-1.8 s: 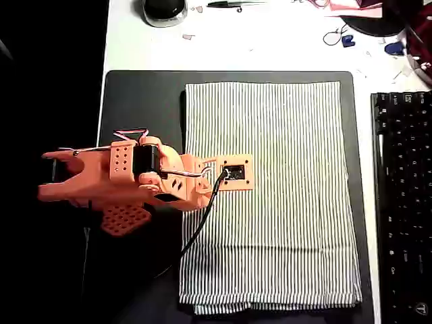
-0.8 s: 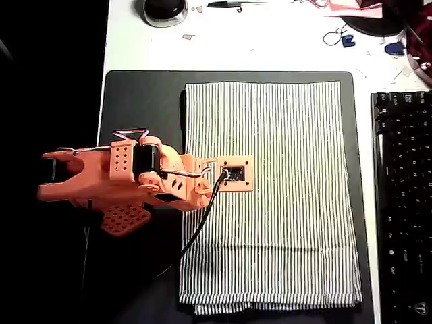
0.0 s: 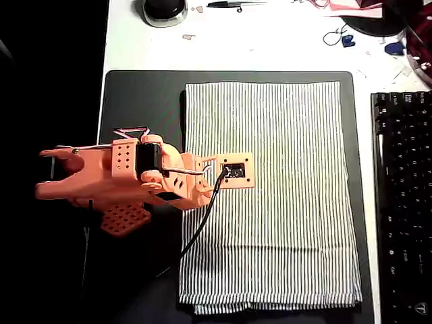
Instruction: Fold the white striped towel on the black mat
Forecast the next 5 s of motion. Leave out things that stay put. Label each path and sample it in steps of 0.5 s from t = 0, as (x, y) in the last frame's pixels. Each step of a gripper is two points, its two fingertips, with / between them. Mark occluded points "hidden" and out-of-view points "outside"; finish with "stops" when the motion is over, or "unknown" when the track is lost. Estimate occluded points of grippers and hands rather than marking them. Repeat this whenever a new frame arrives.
orange robot gripper: (200, 180)/(200, 186) (203, 165)/(203, 170) (205, 150)/(206, 155) (213, 128)/(214, 134) (226, 103)/(226, 108) (237, 85)/(238, 93) (248, 81)/(249, 92) (259, 76)/(260, 91) (262, 86)/(263, 99) (264, 98)/(263, 108) (265, 111)/(264, 117)

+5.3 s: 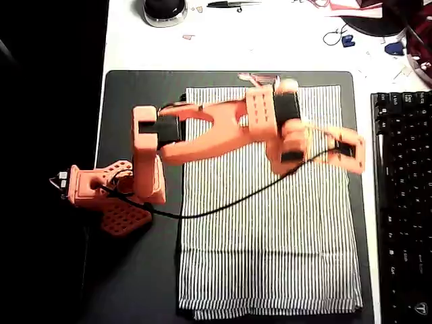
white striped towel: (267, 201) (267, 201) (267, 201) (267, 201) (269, 212) (270, 223) (272, 242) (271, 271) (268, 285) stops
orange robot gripper: (279, 153)/(278, 158) (267, 144)/(266, 150) (250, 89)/(250, 103) (246, 91)/(245, 109) (247, 107)/(246, 117) (256, 130)/(255, 135) (262, 179)/(260, 185) (256, 254)/(254, 259) (247, 296)/(243, 303) (239, 290)/(235, 302) (247, 237)/(244, 257)

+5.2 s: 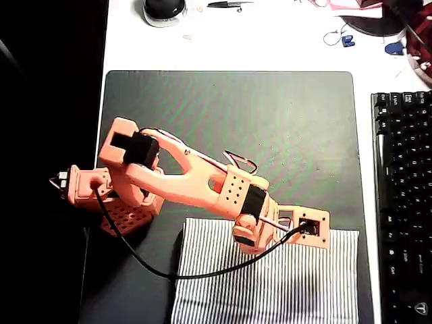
white striped towel: (267, 288) (266, 281) (272, 249) (288, 198) stops
orange robot gripper: (250, 216)/(248, 238) (252, 219)/(251, 226) (262, 188)/(261, 193) (274, 140)/(275, 147) (258, 140)/(260, 156) (216, 173)/(217, 182) (208, 178)/(208, 185) (201, 182)/(201, 187) stops

